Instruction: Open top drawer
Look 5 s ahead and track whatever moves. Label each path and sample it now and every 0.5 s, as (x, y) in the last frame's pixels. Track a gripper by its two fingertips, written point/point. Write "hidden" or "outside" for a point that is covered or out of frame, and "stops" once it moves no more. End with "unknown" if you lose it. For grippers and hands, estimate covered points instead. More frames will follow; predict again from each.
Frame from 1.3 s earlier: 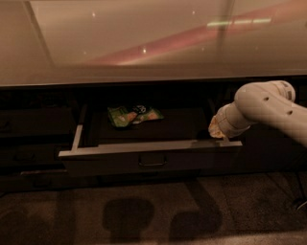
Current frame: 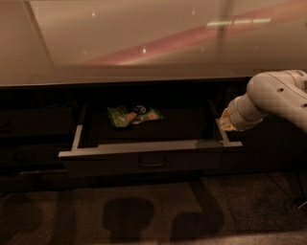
gray drawer: (150, 138) (150, 138) (150, 138) (150, 138) (150, 138) (150, 138) (150, 138) (151, 140) (151, 145) (151, 150) (151, 155)
green chip bag: (133, 115) (133, 115) (133, 115) (133, 115) (133, 115) (133, 115) (133, 115) (133, 117) (134, 122) (134, 126) (134, 131)
robot gripper: (220, 124)/(223, 129) (219, 124)/(222, 129) (219, 124)/(222, 128) (215, 124)/(218, 129) (204, 126)/(207, 130) (198, 131)/(201, 136) (199, 134)/(201, 138) (200, 140)/(203, 144) (201, 145)/(204, 149) (202, 152)/(205, 156) (203, 157)/(206, 162)

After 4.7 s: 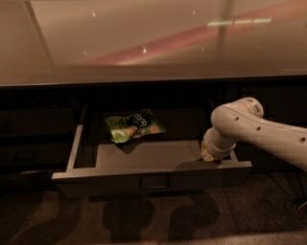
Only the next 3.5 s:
gray drawer: (151, 151) (151, 157) (152, 159) (152, 159) (152, 160) (152, 163) (153, 171) (153, 177)
green chip bag: (134, 127) (134, 133) (134, 135) (134, 135) (134, 136) (134, 139) (134, 148) (134, 155)
robot gripper: (203, 156)/(205, 160) (203, 158)/(206, 162) (203, 159)/(206, 163) (197, 145)/(215, 173) (194, 141)/(218, 177) (193, 144)/(220, 183) (193, 150)/(223, 195) (192, 155)/(225, 203)

